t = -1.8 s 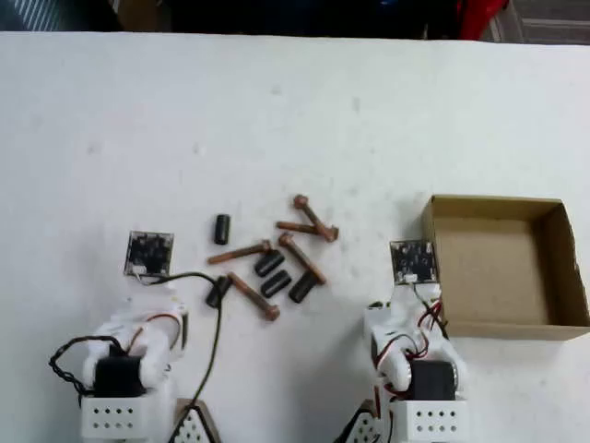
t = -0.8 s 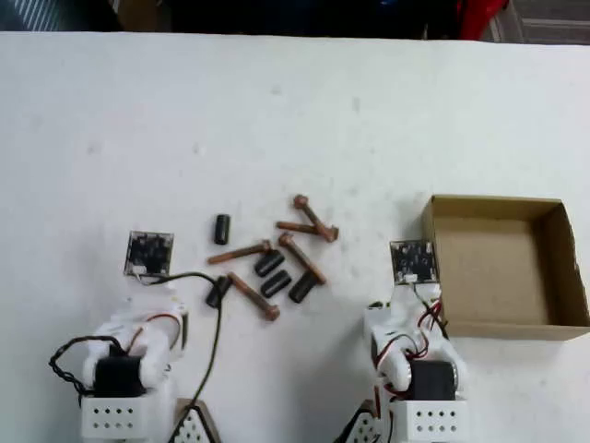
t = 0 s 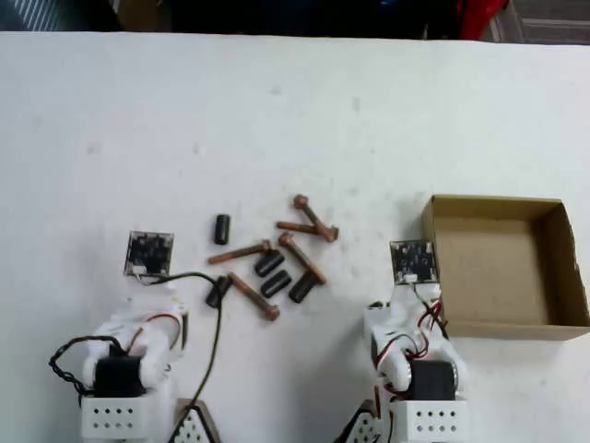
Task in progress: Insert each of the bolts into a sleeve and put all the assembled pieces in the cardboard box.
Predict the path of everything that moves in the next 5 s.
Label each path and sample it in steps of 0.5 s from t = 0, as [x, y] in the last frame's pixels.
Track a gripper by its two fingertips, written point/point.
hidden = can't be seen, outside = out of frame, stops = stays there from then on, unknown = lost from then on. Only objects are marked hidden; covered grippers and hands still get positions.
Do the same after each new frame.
right gripper: [387, 308]/[395, 308] [387, 308]/[395, 308] [387, 308]/[395, 308] [386, 301]/[393, 300] [384, 289]/[391, 287] [383, 275]/[391, 272] [388, 256]/[395, 251] [388, 246]/[396, 241] [358, 251]/[366, 248] [325, 268]/[343, 266] [301, 266]/[328, 263]

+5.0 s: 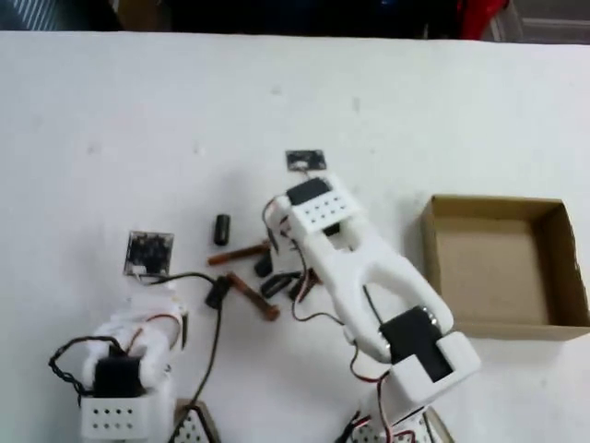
black sleeve: [302, 287] [302, 287] [298, 288] [300, 293] [311, 290] [321, 290] [325, 290] hidden hidden hidden hidden
right gripper: [301, 266]/[328, 263] [297, 278]/[327, 274] [291, 283]/[322, 277] [289, 293]/[319, 284] [303, 296]/[330, 283] [316, 298]/[334, 282] [320, 297]/[334, 283] [330, 287]/[344, 274] [334, 288]/[348, 276] [334, 291]/[348, 278] [336, 284]/[350, 272]

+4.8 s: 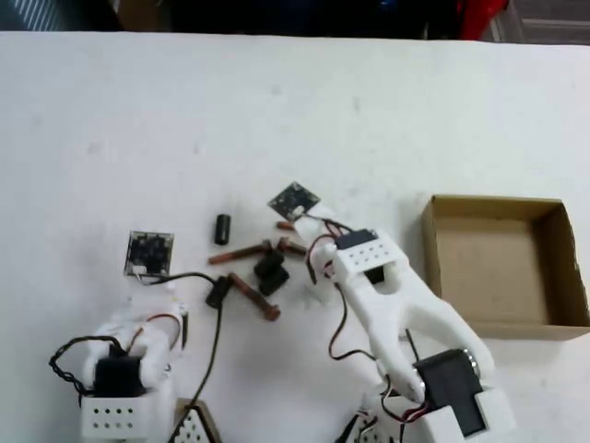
left gripper: [157, 311]/[164, 311] [157, 311]/[164, 311] [157, 311]/[164, 311] [151, 308]/[158, 308] [120, 295]/[127, 294] [111, 242]/[118, 243] [136, 235]/[144, 238] [179, 222]/[185, 226] [214, 209]/[223, 217] [229, 224]/[239, 247] [238, 228]/[248, 253]
right gripper: [332, 289]/[346, 276] [343, 276]/[358, 265] [354, 264]/[369, 254] [367, 256]/[384, 248] [389, 265]/[407, 259] [387, 269]/[405, 263] stops

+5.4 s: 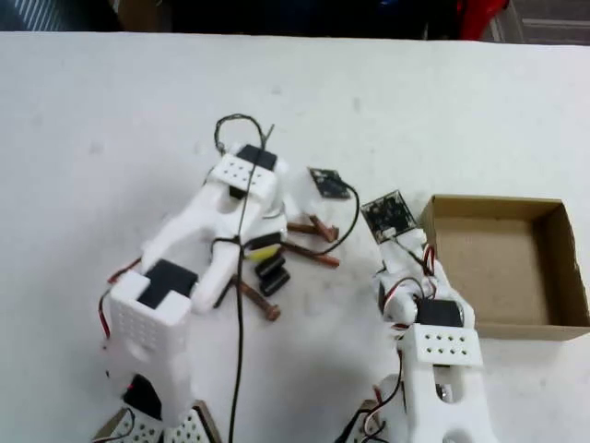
black sleeve: hidden hidden hidden hidden hidden hidden hidden hidden [284, 215] [293, 221] [276, 235]
copper bolt: hidden hidden hidden hidden hidden hidden hidden hidden [209, 156] [236, 150] [256, 163]
black sleeve: [275, 282] [281, 292] stops
black sleeve: [270, 266] [277, 276] [280, 281] stops
left gripper: [246, 232]/[254, 258] [251, 240]/[259, 266] [254, 245]/[260, 265] [253, 245]/[258, 260] [242, 236]/[248, 250] [228, 227]/[237, 238] [219, 201]/[229, 210] [209, 176]/[221, 182] [202, 151]/[216, 155] [230, 145]/[249, 152] [250, 158]/[269, 165]
right gripper: [383, 272]/[401, 265] [383, 272]/[401, 265] [383, 272]/[401, 265] [382, 271]/[400, 264] [377, 267]/[394, 259] [369, 263]/[387, 256] [335, 246]/[354, 238] [301, 229]/[321, 221] [273, 218]/[294, 209] [283, 222]/[303, 213] [265, 239]/[285, 227]

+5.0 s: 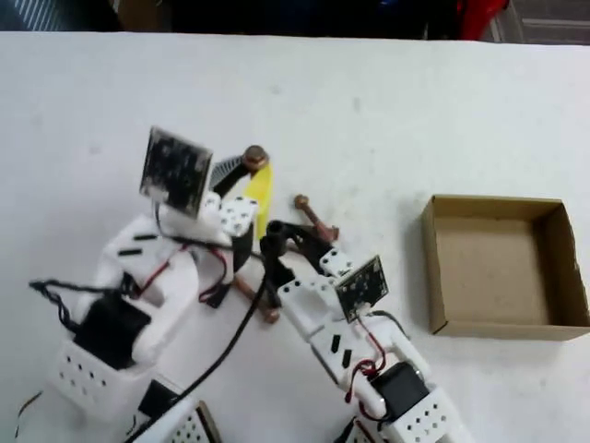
black sleeve: [276, 235] [276, 235] [277, 235] [277, 235] hidden hidden hidden [277, 232] hidden [278, 241] [335, 221]
copper bolt: [256, 163] [259, 172] [262, 181] [266, 190] [270, 197] [275, 205] [277, 208] [276, 212] [276, 218] [277, 229] [336, 212]
left gripper: [250, 158]/[269, 165] [253, 166]/[272, 174] [255, 175]/[276, 182] [259, 183]/[279, 191] [263, 191]/[283, 199] [267, 199]/[288, 207] [270, 200]/[291, 209] [269, 200]/[313, 220] [253, 187]/[310, 213] [218, 163]/[274, 183] [143, 164]/[150, 165]
right gripper: [265, 239]/[285, 227] [266, 239]/[286, 227] [267, 238]/[286, 226] [267, 238]/[287, 226] [268, 236]/[288, 224] [268, 235]/[288, 223] [267, 233]/[288, 221] [266, 232]/[287, 221] [266, 234]/[287, 222] [268, 239]/[289, 227] [324, 219]/[348, 212]

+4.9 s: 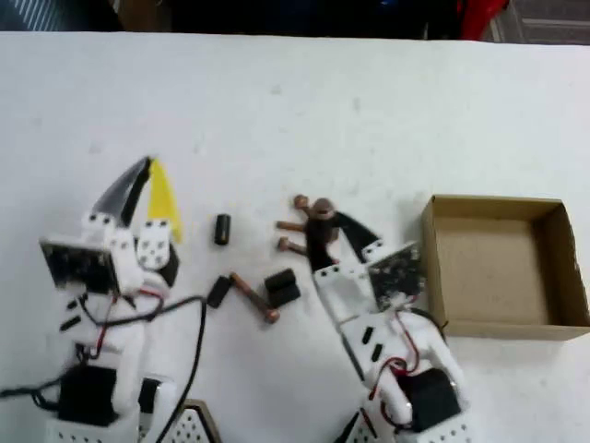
black sleeve: [321, 224] [392, 207] hidden hidden hidden hidden [442, 258] stops
copper bolt: [322, 215] [393, 197] [471, 192] hidden [443, 269] stops
left gripper: [148, 157]/[156, 158] [123, 190]/[128, 192] [142, 221]/[149, 221] [150, 230]/[158, 231] [153, 232]/[160, 233] [145, 239]/[152, 239] [132, 245]/[139, 244] [117, 249]/[124, 248] [107, 252]/[115, 251] stops
right gripper: [311, 224]/[334, 217] [378, 197]/[407, 194] [465, 197]/[487, 197] [458, 246]/[478, 246] [441, 254]/[473, 250] [369, 250]/[396, 242] [312, 269]/[334, 254] [298, 296]/[308, 273] [288, 304]/[290, 275] [282, 305]/[282, 274] [283, 302]/[283, 274]

